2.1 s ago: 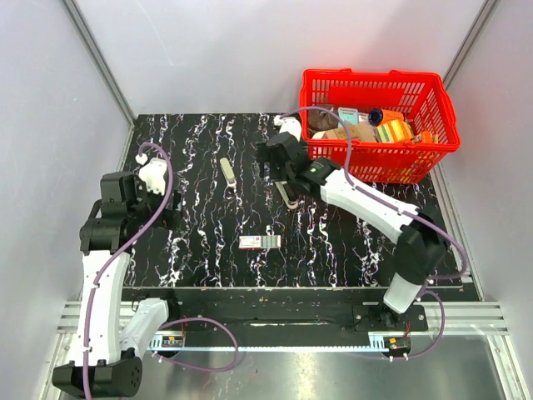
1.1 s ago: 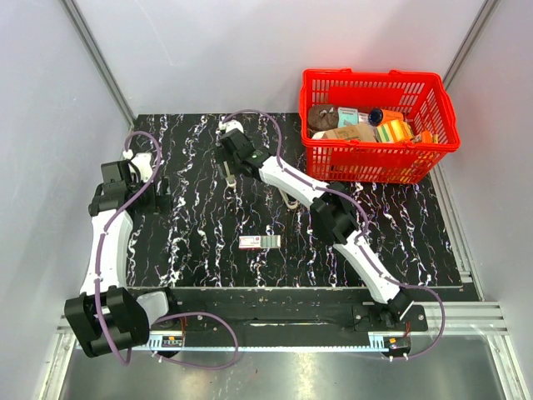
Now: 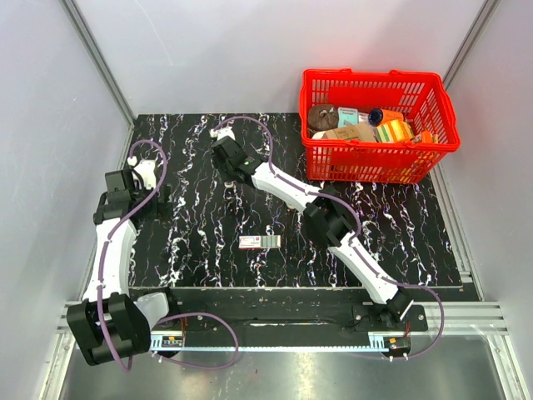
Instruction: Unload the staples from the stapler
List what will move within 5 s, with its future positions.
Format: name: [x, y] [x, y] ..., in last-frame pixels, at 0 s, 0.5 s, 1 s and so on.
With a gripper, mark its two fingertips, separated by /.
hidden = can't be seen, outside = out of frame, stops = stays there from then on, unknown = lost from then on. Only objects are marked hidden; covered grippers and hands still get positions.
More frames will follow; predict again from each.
small beige stapler: [227, 173] hidden hidden [195, 202] [195, 198] [193, 193] [196, 192] [199, 199] [204, 208] [213, 220] [216, 226]
robot's left gripper: [143, 212]/[171, 213] [140, 211]/[170, 212] [143, 215]/[172, 217] [165, 213]/[189, 217] [179, 210]/[199, 217] [187, 210]/[200, 215] [193, 213]/[195, 214] [189, 219]/[190, 220] [184, 220]/[186, 222] [183, 219]/[185, 221] [185, 209]/[186, 211]
robot's right gripper: [221, 175]/[231, 172] [221, 179]/[233, 175] [223, 183]/[231, 180] [202, 200]/[211, 200] [198, 204]/[206, 205] [191, 199]/[198, 201] [191, 207]/[198, 209] [201, 216]/[208, 218] [204, 227]/[211, 227] [214, 241]/[221, 239] [218, 242]/[225, 240]

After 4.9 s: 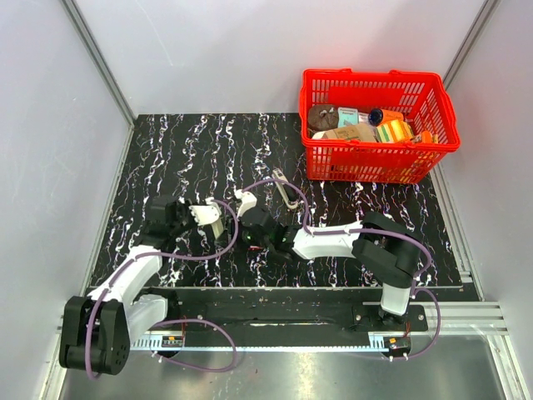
small beige stapler: [216, 225] [218, 231] [203, 202] [201, 209] [195, 199] hidden [211, 207] hidden [211, 215] [207, 213] [200, 209]
robot's left gripper: [185, 209]/[186, 211] [183, 210]/[184, 212] [177, 187]/[187, 196] [160, 192]/[177, 197] [164, 198]/[180, 203] [164, 201]/[180, 205] [165, 204]/[181, 208] [165, 204]/[181, 209] [164, 205]/[182, 210] [163, 207]/[182, 212] [160, 208]/[183, 212]
robot's right gripper: [217, 242]/[224, 240] [222, 247]/[229, 244] [202, 220]/[209, 218] [209, 226]/[217, 224] [203, 218]/[211, 215] [221, 225]/[229, 221] [225, 223]/[233, 218] [221, 227]/[228, 222] [212, 220]/[219, 216] [209, 221]/[217, 217] [202, 219]/[212, 216]

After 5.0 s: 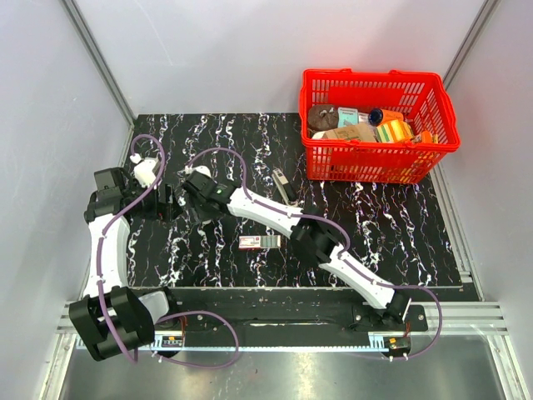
black and beige stapler: [285, 189] [285, 189] [285, 189] [285, 189] [285, 189] [278, 190] [250, 187] [246, 181] [246, 179] [247, 186] [251, 189]
robot's left gripper: [160, 208]/[183, 212] [159, 207]/[182, 211] [179, 199]/[202, 210] [183, 198]/[206, 212] [175, 190]/[200, 204] [186, 195]/[209, 207] [227, 204]/[246, 217] [234, 204]/[247, 214] [238, 206]/[243, 209] [232, 212]/[236, 215] [224, 208]/[226, 210]
robot's right gripper: [199, 219]/[211, 215] [212, 201]/[238, 192] [266, 188]/[292, 181] [273, 189]/[295, 182] [283, 191]/[297, 188] [276, 193]/[284, 192] [249, 190]/[256, 192] [244, 189]/[250, 191] [242, 189]/[248, 192] [247, 197]/[253, 199] [253, 210]/[260, 211]

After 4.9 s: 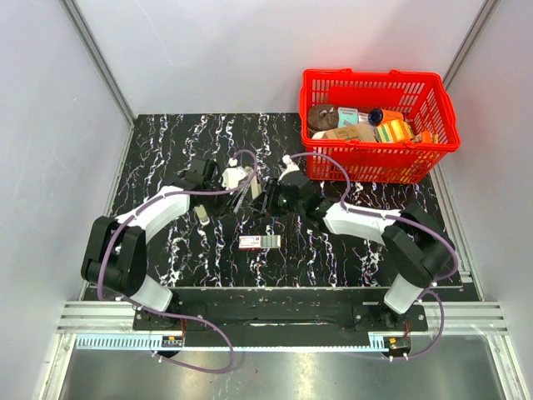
black and beige stapler: [249, 188] [257, 189] [263, 193] [267, 193] [268, 186] [269, 178] [269, 180] [274, 185] stops
robot's left gripper: [226, 210]/[228, 212] [223, 199]/[225, 201] [225, 189]/[226, 191] [229, 185]/[230, 188] [246, 194]/[248, 196] [249, 203]/[253, 210] [223, 192]/[230, 199] [200, 197]/[210, 205] [191, 202]/[204, 212] [181, 201]/[196, 212] [170, 206]/[186, 217]
robot's right gripper: [251, 206]/[257, 207] [257, 212]/[263, 212] [265, 218]/[271, 217] [270, 227]/[277, 226] [265, 199]/[272, 199] [267, 192]/[275, 191] [270, 189]/[278, 188] [272, 190]/[279, 189] [271, 194]/[291, 188] [263, 192]/[285, 188] [238, 216]/[258, 209]

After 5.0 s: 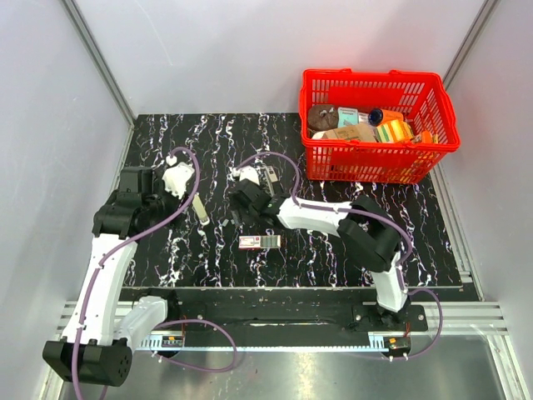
robot's left gripper: [170, 207]/[186, 217] [167, 215]/[184, 225] [166, 221]/[182, 230] [164, 221]/[180, 231] [161, 221]/[177, 231] stops
robot's right gripper: [237, 216]/[257, 209] [218, 221]/[237, 216] [210, 222]/[229, 218] [211, 231]/[229, 226] [212, 231]/[229, 226] [219, 222]/[234, 220] [216, 220]/[230, 218] [220, 219]/[229, 218] [222, 221]/[232, 218] [223, 223]/[231, 221] [226, 223]/[231, 222]

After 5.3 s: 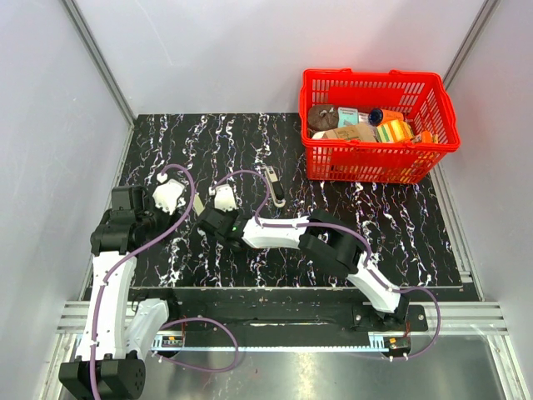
robot's right gripper: [228, 224]/[231, 223] [242, 232]/[244, 231] [256, 232]/[258, 232] [262, 241]/[265, 241] [265, 242]/[268, 242] [266, 244]/[268, 243] [266, 242]/[268, 242] [266, 241]/[268, 241] [266, 240]/[268, 240] [264, 240]/[270, 239] [264, 235]/[266, 235]

